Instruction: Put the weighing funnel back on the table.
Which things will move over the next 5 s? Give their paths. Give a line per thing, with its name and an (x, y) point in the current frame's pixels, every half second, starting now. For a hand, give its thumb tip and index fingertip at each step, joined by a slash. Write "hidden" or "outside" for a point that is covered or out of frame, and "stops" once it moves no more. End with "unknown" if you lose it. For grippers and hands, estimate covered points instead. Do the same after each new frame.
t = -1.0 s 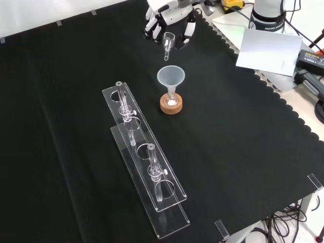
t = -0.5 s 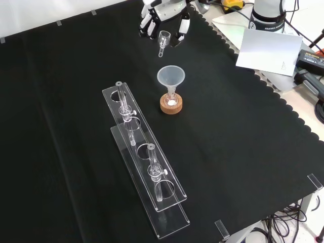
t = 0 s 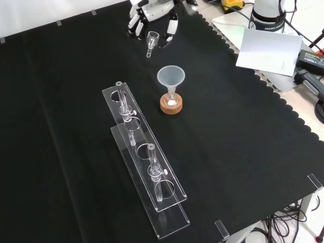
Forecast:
glass weighing funnel: (151, 43) (136, 48) (126, 57) (124, 70) (123, 81) (122, 88) (120, 92) (118, 92) (118, 93) stops
five-fingered robot hand: (161, 46)/(141, 38) (146, 50)/(126, 44) (138, 60)/(116, 54) (135, 72)/(113, 68) (134, 82)/(112, 80) (133, 89)/(111, 87) (131, 92)/(109, 91) (130, 91)/(107, 90) (130, 93)/(108, 92) stops

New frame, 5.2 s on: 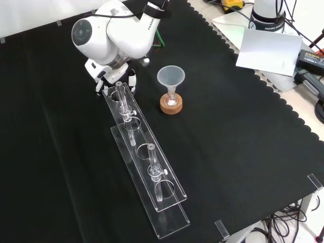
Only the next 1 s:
five-fingered robot hand: (131, 94)/(108, 95) (135, 93)/(103, 95) (137, 85)/(103, 86)

